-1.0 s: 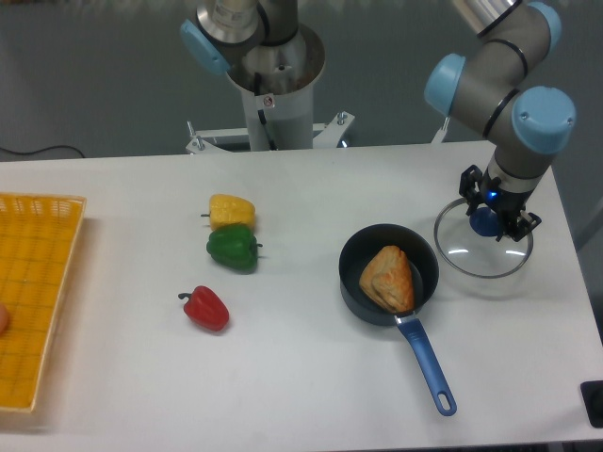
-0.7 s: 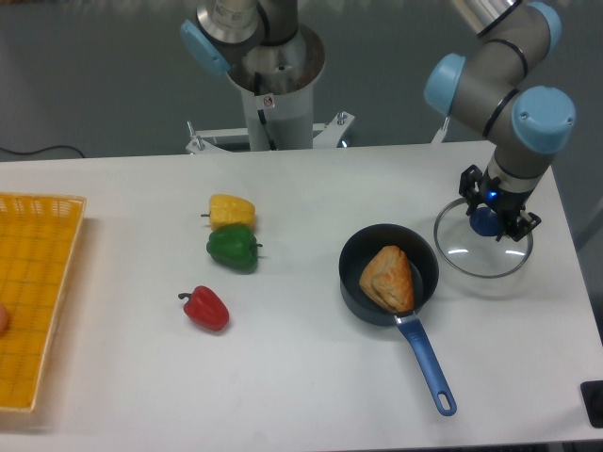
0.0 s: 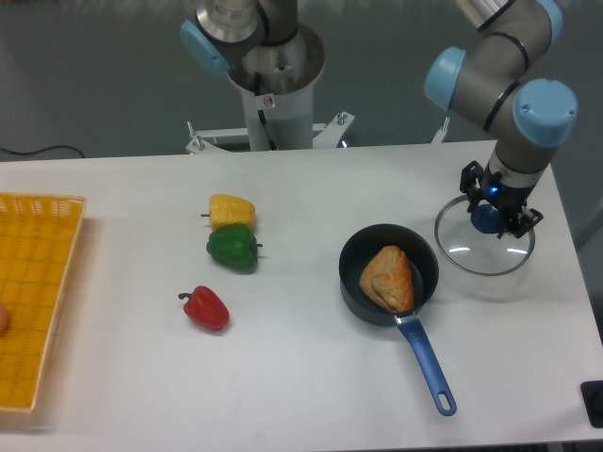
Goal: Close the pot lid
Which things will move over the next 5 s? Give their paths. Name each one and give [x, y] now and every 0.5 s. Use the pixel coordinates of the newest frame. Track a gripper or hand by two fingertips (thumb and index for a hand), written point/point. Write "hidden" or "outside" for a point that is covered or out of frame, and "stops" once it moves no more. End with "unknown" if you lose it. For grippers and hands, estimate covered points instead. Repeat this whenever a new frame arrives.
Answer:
glass lid with blue knob: [484, 234] [486, 225] [483, 221] [465, 227] [442, 239] [421, 248] [405, 253] [396, 258] [392, 262] [390, 264] [389, 266]
gripper: [499, 233]/[475, 212] [501, 222]/[476, 200] [500, 218]/[475, 197] [482, 224]/[457, 202] [455, 238]/[430, 217] [436, 245]/[409, 225] [420, 250]/[393, 230] [411, 254]/[385, 234] [409, 256]/[382, 236] [406, 260]/[379, 241] [406, 262]/[379, 242]

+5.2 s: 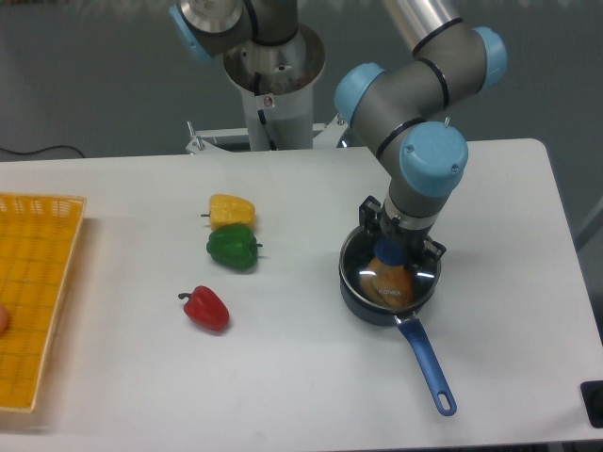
human hand: outside outside outside outside outside outside outside outside outside [409, 396]/[426, 388] [365, 387]/[391, 379]
gripper: [406, 262]/[379, 243] [403, 263]/[377, 244] [404, 263]/[377, 244] [405, 265]/[378, 245] [405, 265]/[378, 246] [405, 265]/[378, 246] [407, 268]/[375, 244] [415, 271]/[372, 241] [419, 272]/[376, 241] [438, 259]/[393, 229] [485, 228]/[445, 193]

